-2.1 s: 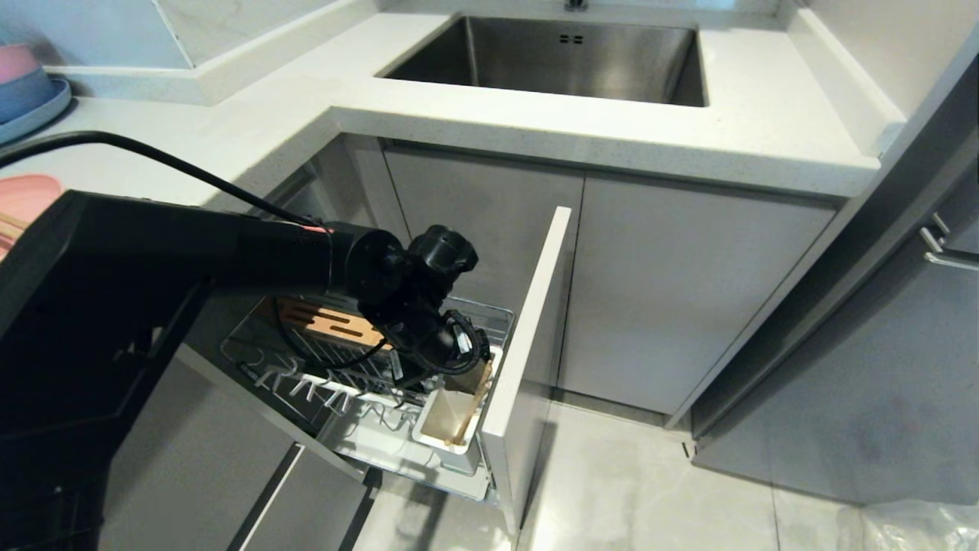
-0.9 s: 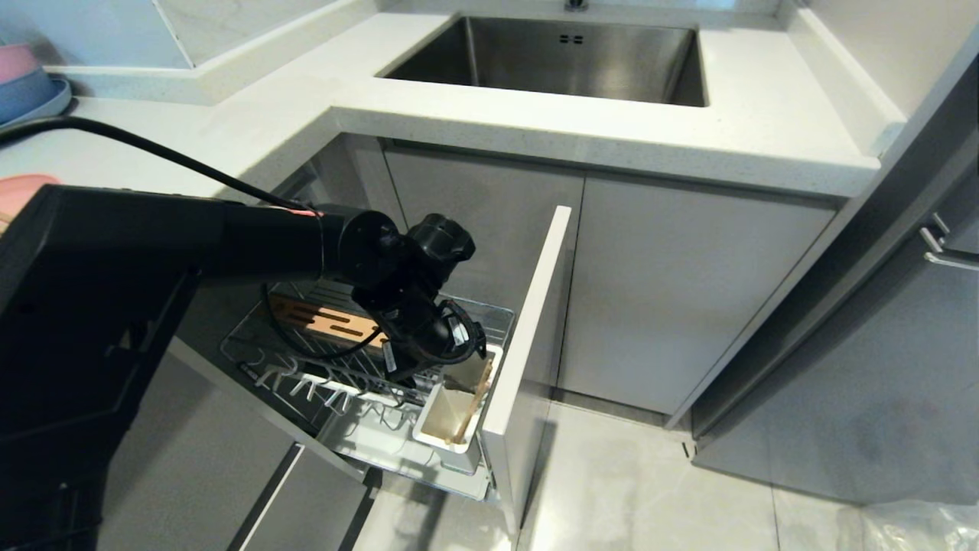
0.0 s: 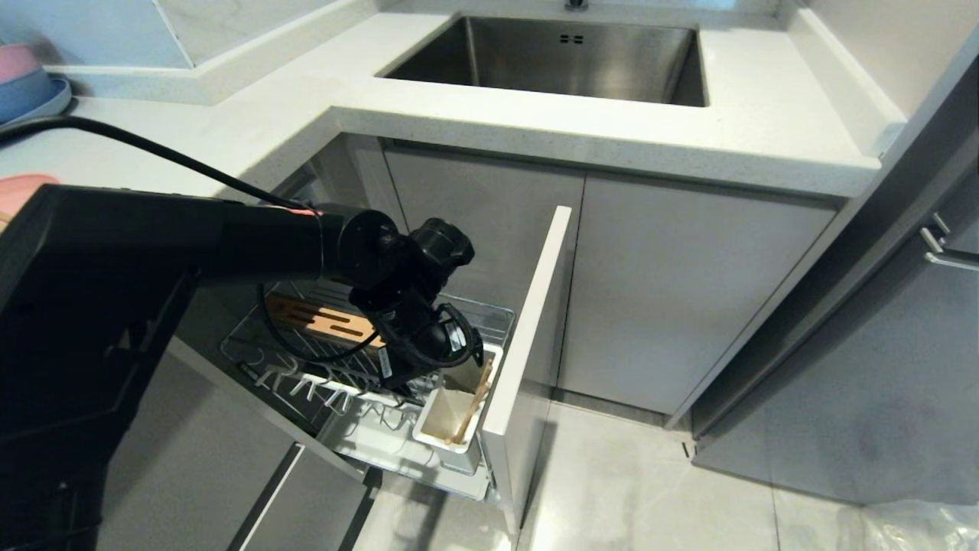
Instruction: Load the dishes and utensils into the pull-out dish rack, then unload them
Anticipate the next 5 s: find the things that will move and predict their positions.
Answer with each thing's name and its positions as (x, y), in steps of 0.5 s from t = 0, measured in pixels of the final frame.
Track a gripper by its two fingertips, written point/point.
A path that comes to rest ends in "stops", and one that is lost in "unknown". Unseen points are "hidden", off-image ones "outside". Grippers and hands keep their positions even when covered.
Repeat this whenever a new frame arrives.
metal spoon: (450, 384) (450, 384) (450, 384) (451, 378) (453, 373) (447, 365) (450, 378) stops
robot's left gripper: (407, 387)/(478, 360) (419, 383)/(466, 365) (442, 373)/(443, 373) (442, 363)/(443, 363) (433, 347)/(434, 346) (421, 341)/(422, 341) (415, 329)/(416, 328) (413, 343)/(415, 342) (409, 369)/(447, 351) (409, 384)/(468, 355) (415, 393)/(479, 361)

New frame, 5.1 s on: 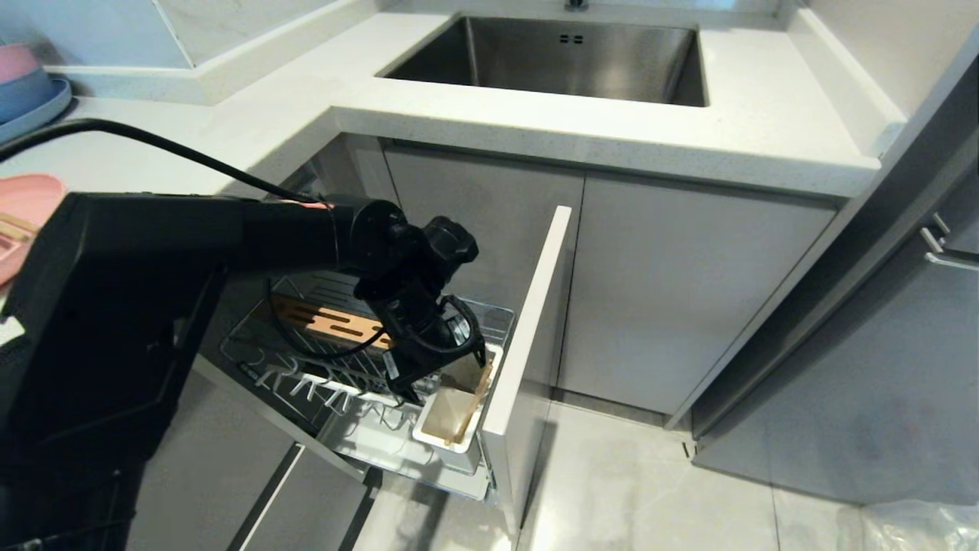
metal spoon: (451, 383) (451, 383) (451, 383) (451, 383) (454, 385) (456, 383) (453, 370) (443, 362) (432, 352) (409, 329) (322, 273)
robot's left gripper: (415, 394)/(480, 362) (416, 396)/(482, 362) (417, 398)/(484, 364) (422, 396)/(481, 366) (451, 380)/(453, 379) (452, 377)/(453, 376) (441, 358)/(442, 358) (424, 351)/(426, 350) (413, 343)/(415, 341) (382, 322)/(384, 320) (285, 273)/(287, 271)

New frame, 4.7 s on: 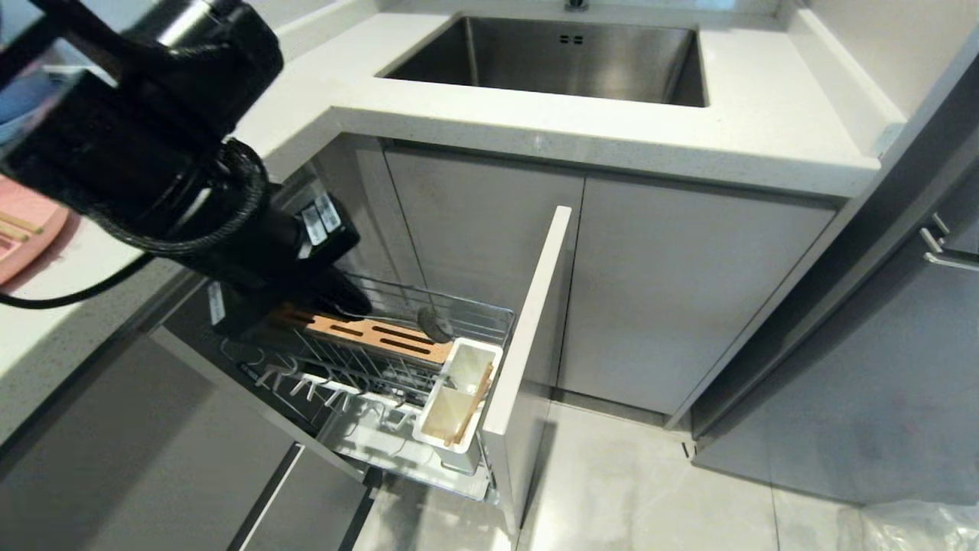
metal spoon: (396, 317) (285, 251) (144, 173) (28, 109) hidden hidden hidden hidden hidden hidden hidden
robot's left gripper: (359, 308)/(361, 306) (226, 248)/(229, 246) (41, 178)/(43, 175) outside outside outside outside outside outside outside outside

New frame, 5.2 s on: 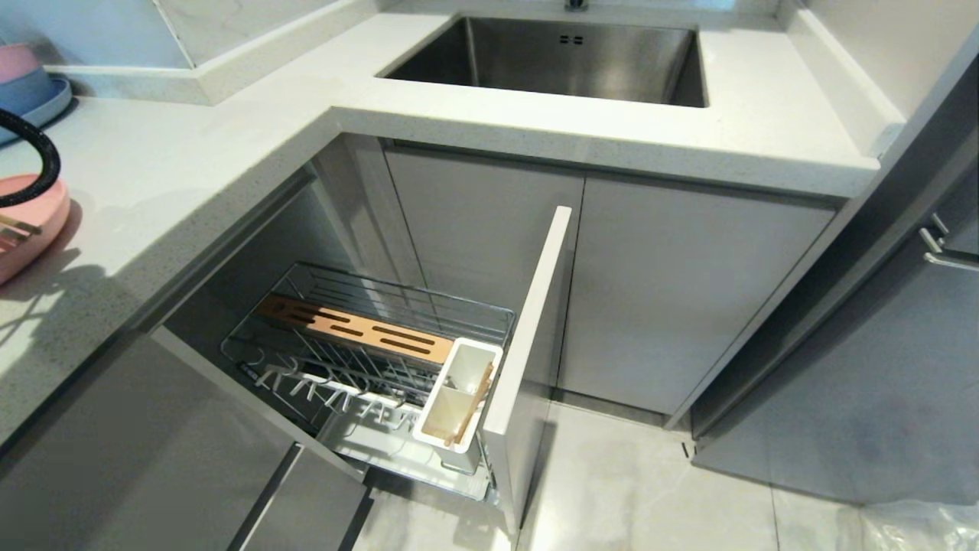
grey pull-out dish rack drawer: (419, 373) (419, 373) (419, 373) (419, 373) (419, 373) (419, 373) (419, 373) (419, 373) (417, 373) (411, 371) (390, 364)
robot's left gripper: outside outside outside outside outside (230, 60)/(231, 59) (431, 158)/(432, 157) (547, 258)/(548, 257) (567, 310)/(569, 310) (547, 313)/(549, 313) (506, 302)/(507, 302)

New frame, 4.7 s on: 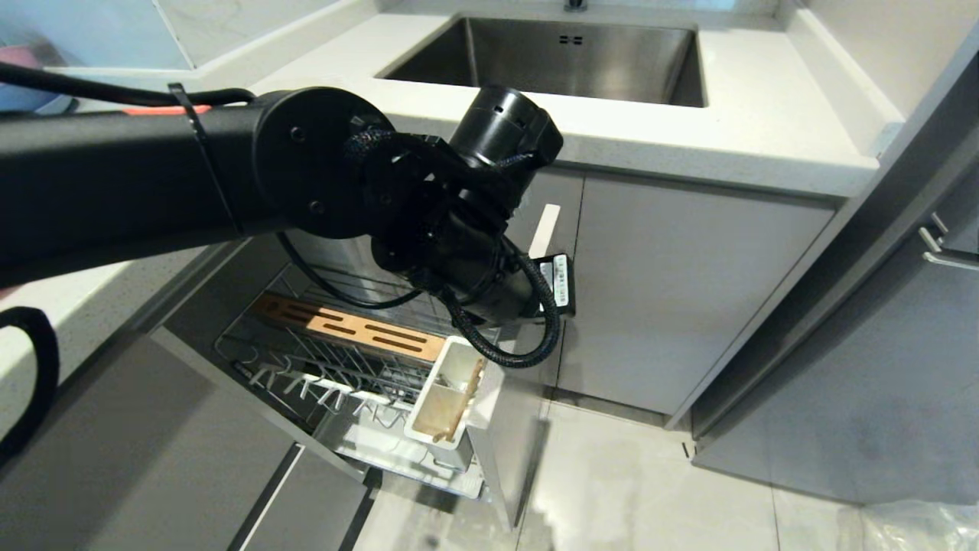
grey pull-out dish rack drawer: (408, 370) (381, 362) (349, 351) (313, 338) (291, 329) (283, 326) stops
robot's left gripper: (538, 311)/(540, 311) (484, 290)/(486, 290) (399, 276)/(401, 276) (316, 275)/(318, 275) (251, 273)/(253, 273) (267, 272)/(268, 272) (275, 222)/(277, 222) outside outside outside outside

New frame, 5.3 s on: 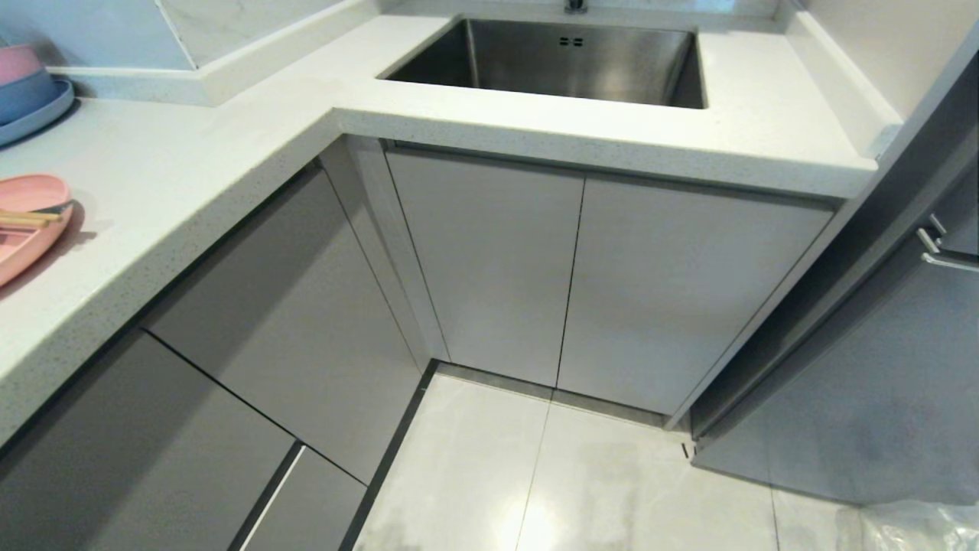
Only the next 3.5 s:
metal spoon: (29, 216) (59, 224) (90, 231) (121, 240) (171, 257) (210, 274) (225, 283) (238, 291)
grey pull-out dish rack drawer: (283, 326) (294, 337) (305, 349) (316, 361) (337, 386) (352, 412) (357, 423) (360, 433)

